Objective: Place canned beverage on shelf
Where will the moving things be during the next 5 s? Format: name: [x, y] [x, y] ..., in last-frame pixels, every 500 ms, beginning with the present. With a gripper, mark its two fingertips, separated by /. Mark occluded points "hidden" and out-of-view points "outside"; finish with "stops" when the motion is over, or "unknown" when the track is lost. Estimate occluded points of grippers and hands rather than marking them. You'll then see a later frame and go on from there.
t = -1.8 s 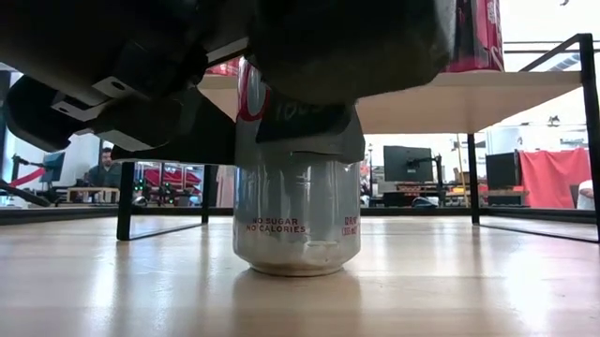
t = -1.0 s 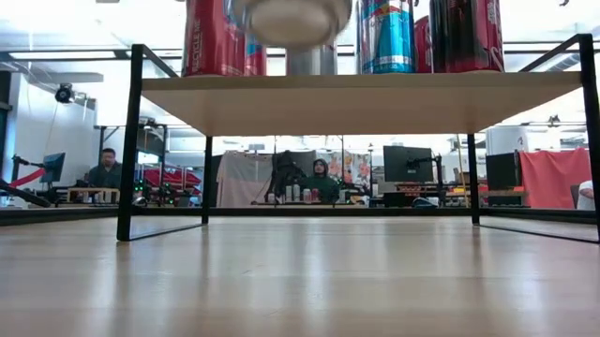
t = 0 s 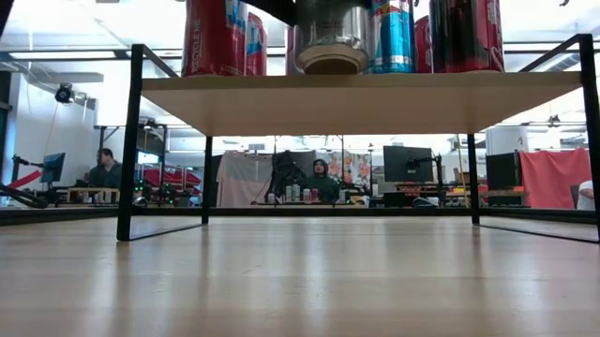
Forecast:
silver Diet Coke can: [332, 25] [327, 26] [322, 26] stops
robot's left gripper: [306, 24]/[367, 1] [307, 28]/[367, 7] [299, 28]/[357, 9] [295, 45]/[352, 28] [295, 45]/[351, 28] [295, 46]/[351, 29] [285, 55]/[358, 34] [278, 54]/[356, 26] [272, 41]/outside [285, 37]/[349, 6] [319, 19]/outside

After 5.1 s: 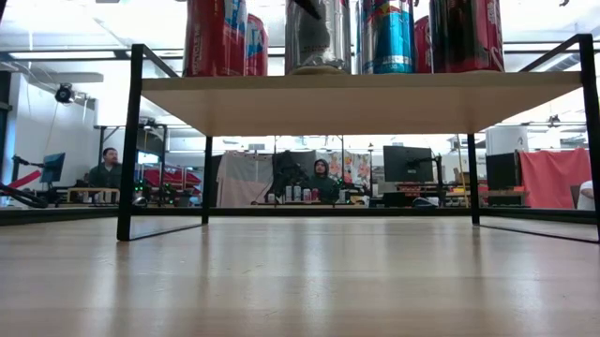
robot's left gripper: [325, 16]/outside [335, 13]/outside [325, 19]/[349, 8] [322, 27]/[346, 17] outside outside outside outside outside outside outside

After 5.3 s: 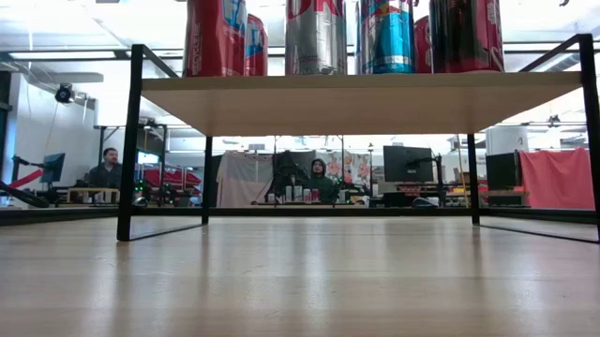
robot's left gripper: outside [227, 2]/outside [176, 51]/[173, 35] [151, 49]/[143, 35] [138, 81]/[129, 68] [131, 80]/[120, 70] [126, 76]/[114, 65] [125, 64]/[113, 52] stops

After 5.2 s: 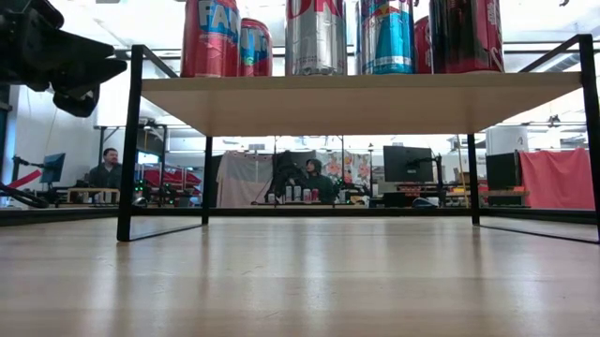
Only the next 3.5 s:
robot's right gripper: outside outside/[534, 43] outside/[509, 57] [556, 28]/[483, 73] [565, 25]/[487, 72] [575, 21]/[491, 69] stops

